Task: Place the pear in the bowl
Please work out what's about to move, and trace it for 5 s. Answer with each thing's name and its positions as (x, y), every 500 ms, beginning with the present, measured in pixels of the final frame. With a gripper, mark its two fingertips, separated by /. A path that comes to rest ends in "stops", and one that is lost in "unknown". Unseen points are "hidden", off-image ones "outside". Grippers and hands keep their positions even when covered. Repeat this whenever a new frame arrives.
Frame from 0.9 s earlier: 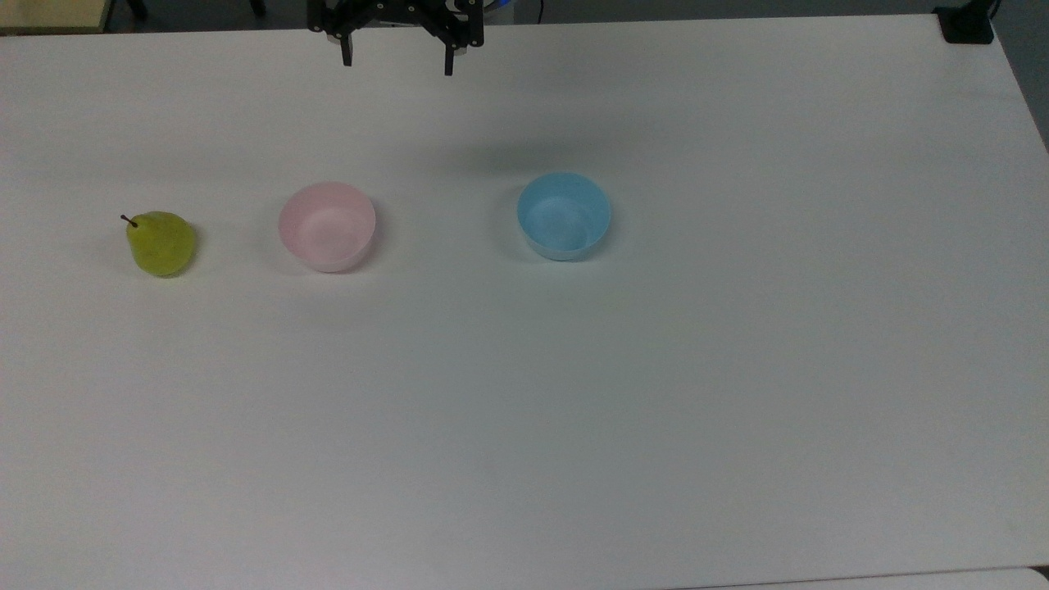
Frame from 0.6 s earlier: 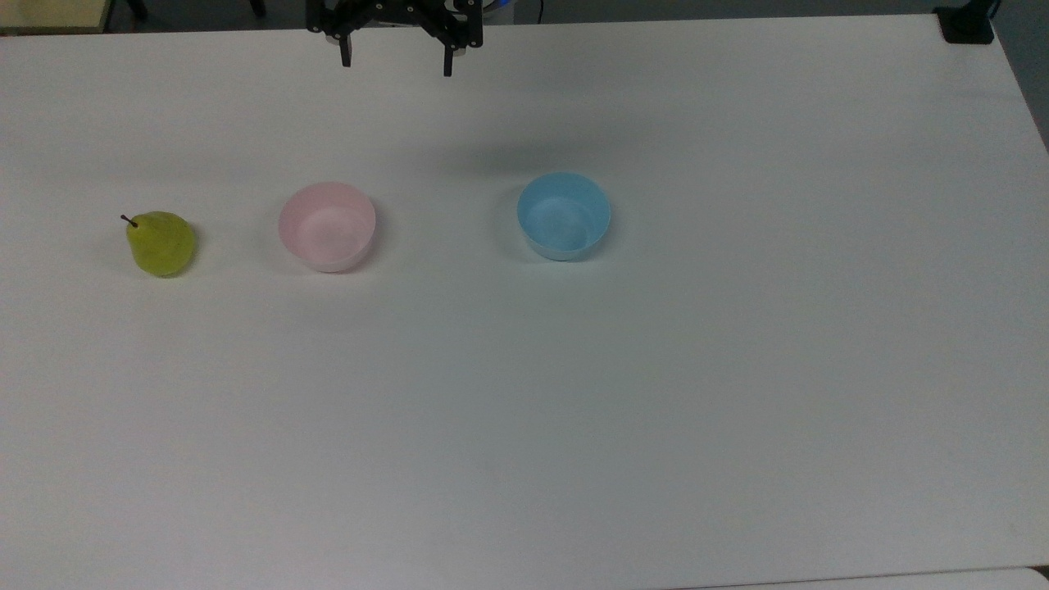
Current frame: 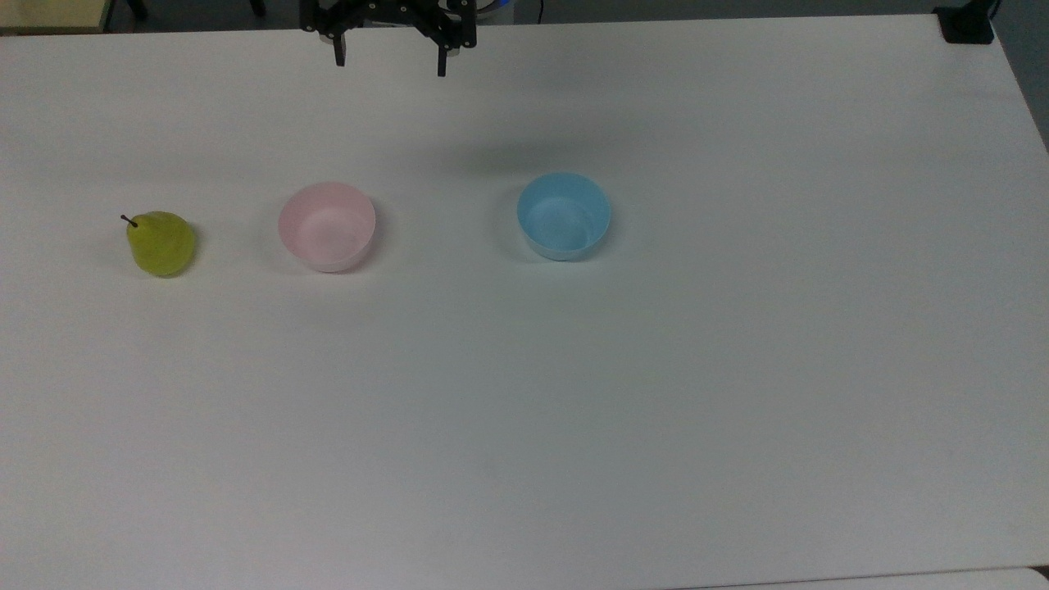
green pear: (161, 244) (161, 244) (161, 244) (161, 244) (161, 244) (161, 244) (157, 246) (161, 233) (194, 192) (292, 196) (322, 216)
black two-finger gripper: (341, 66)/(441, 75) (268, 69)/(369, 82) (198, 103)/(298, 113) (141, 147)/(233, 158) (115, 186)/(198, 197) (111, 223)/(194, 232) (126, 239)/(182, 246) (130, 227)/(186, 233) (161, 187)/(220, 194) (260, 190)/(318, 198) (292, 211)/(348, 217)

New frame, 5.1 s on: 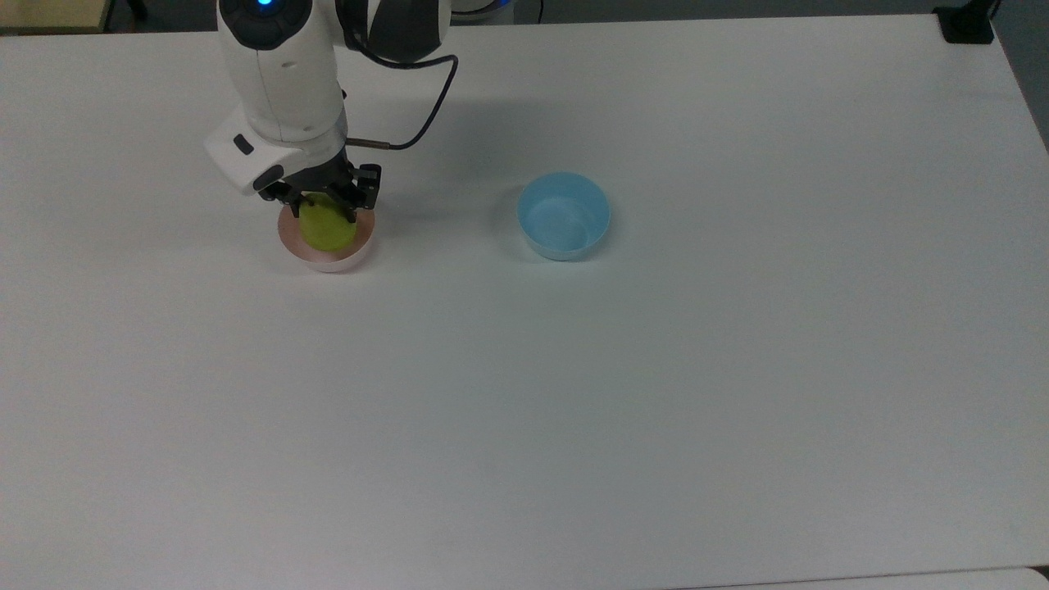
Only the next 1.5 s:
black two-finger gripper: (297, 216)/(352, 221) (289, 223)/(364, 229) (286, 187)/(371, 195) (351, 114)/(447, 122)

